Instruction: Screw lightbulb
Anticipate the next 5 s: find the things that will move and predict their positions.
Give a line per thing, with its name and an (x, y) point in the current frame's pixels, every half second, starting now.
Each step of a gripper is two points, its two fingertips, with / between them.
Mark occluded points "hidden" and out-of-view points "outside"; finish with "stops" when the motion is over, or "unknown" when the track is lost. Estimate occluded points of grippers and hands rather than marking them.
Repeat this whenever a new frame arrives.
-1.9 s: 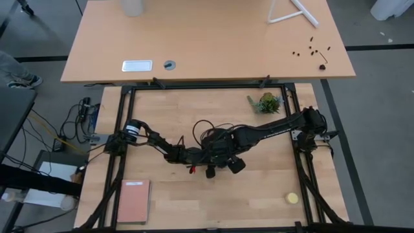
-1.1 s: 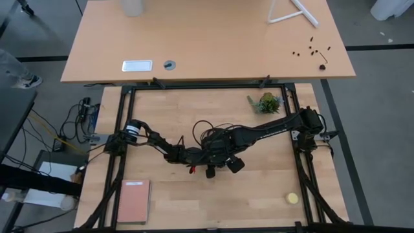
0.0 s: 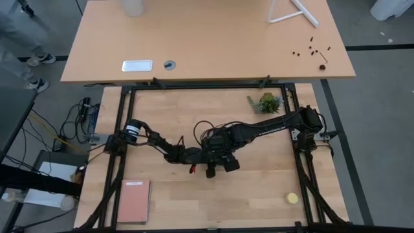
robot's right gripper: (223, 159)/(220, 149) (220, 159)/(223, 148) (219, 157)/(227, 150) (217, 158)/(226, 152) (215, 156)/(224, 146) (220, 153)/(223, 138) (237, 155)/(233, 140) (238, 165)/(240, 150) (228, 164)/(231, 150) (226, 166)/(227, 151) (233, 175)/(234, 160)

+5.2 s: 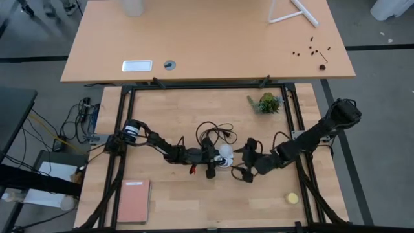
robot's right gripper: (231, 166)/(234, 152) (227, 166)/(227, 152) (232, 172)/(233, 158) (230, 165)/(232, 151) (237, 162)/(240, 148) (236, 166)/(241, 152) (239, 166)/(242, 151) (235, 161)/(235, 146) (230, 161)/(228, 146) (226, 161)/(222, 147) (224, 159)/(220, 146)

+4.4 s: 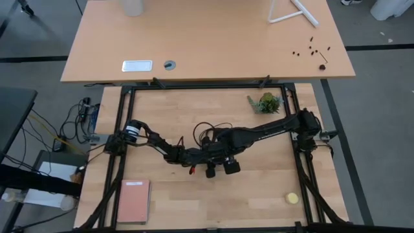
robot's right gripper: (226, 162)/(223, 147) (225, 159)/(221, 146) (223, 158)/(221, 147) (220, 156)/(224, 146) (218, 154)/(226, 146) (215, 158)/(222, 145) (223, 151)/(229, 135) (230, 168)/(236, 152) (225, 165)/(231, 150) (223, 169)/(228, 154) (229, 169)/(235, 155)

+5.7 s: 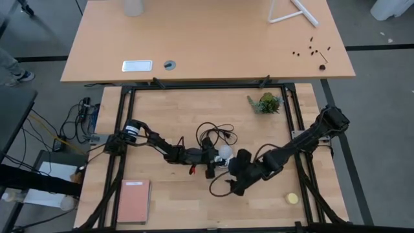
robot's right gripper: (225, 180)/(229, 165) (221, 167)/(227, 153) (227, 174)/(232, 160) (222, 170)/(228, 156) (228, 174)/(233, 160) (232, 164)/(233, 148) (231, 162)/(230, 144) (227, 161)/(224, 144) (225, 163)/(220, 147) (223, 163)/(219, 147) (227, 162)/(222, 147)

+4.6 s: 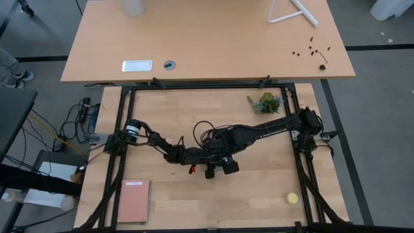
robot's right gripper: (223, 163)/(219, 147) (226, 162)/(222, 147) (223, 161)/(220, 148) (221, 157)/(222, 145) (218, 154)/(226, 145) (215, 151)/(223, 142) (212, 153)/(219, 140) (236, 162)/(238, 147) (231, 167)/(234, 156) (223, 163)/(225, 152) (229, 179)/(230, 168)

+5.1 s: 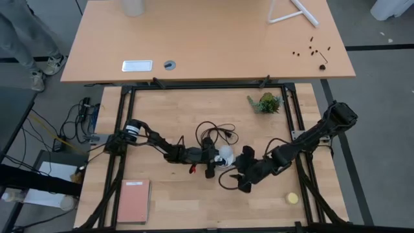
robot's right gripper: (230, 176)/(232, 166) (235, 168)/(236, 156) (237, 158)/(234, 144) (232, 158)/(224, 143) (229, 161)/(219, 148) (226, 160)/(219, 149) (222, 159)/(222, 147) (219, 155)/(226, 147) (217, 156)/(224, 145) (217, 156)/(221, 140) (224, 162)/(228, 145)

